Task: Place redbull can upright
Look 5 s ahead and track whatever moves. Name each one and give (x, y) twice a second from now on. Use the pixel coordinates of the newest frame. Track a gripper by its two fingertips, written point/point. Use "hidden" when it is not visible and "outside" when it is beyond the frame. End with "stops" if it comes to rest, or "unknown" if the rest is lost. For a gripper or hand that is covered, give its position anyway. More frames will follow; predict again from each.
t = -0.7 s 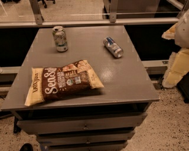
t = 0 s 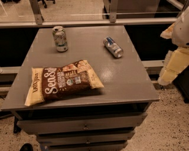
silver and blue Red Bull can: (113, 47) (113, 47) (113, 47) (113, 47) (113, 47) (114, 47) (114, 47) (116, 46) (119, 39) (121, 31) (121, 26)
robot gripper with yellow fingers: (161, 83)/(161, 35) (139, 67)/(148, 33) (118, 51)/(135, 32) (106, 44)/(129, 32) (100, 40)/(128, 33) (102, 42)/(124, 36) (105, 45)/(120, 39) (107, 45)/(118, 40) (108, 36)/(118, 31) (110, 25)/(119, 20) (110, 18)/(118, 13)

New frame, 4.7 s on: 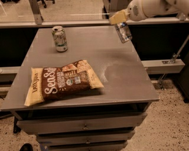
silver and blue Red Bull can: (122, 29) (120, 24) (118, 19) (116, 17) (116, 20) (117, 25) (119, 33) (121, 39) (120, 41) stops
robot gripper with yellow fingers: (111, 22)/(119, 17) (109, 15)/(118, 11) (108, 9)/(116, 5) (108, 6)/(116, 2) (109, 11)/(119, 5) (111, 17)/(121, 11) (114, 26)/(123, 19) (115, 32)/(125, 26) (115, 34)/(125, 28) (116, 33)/(124, 27) (120, 36)/(130, 26)

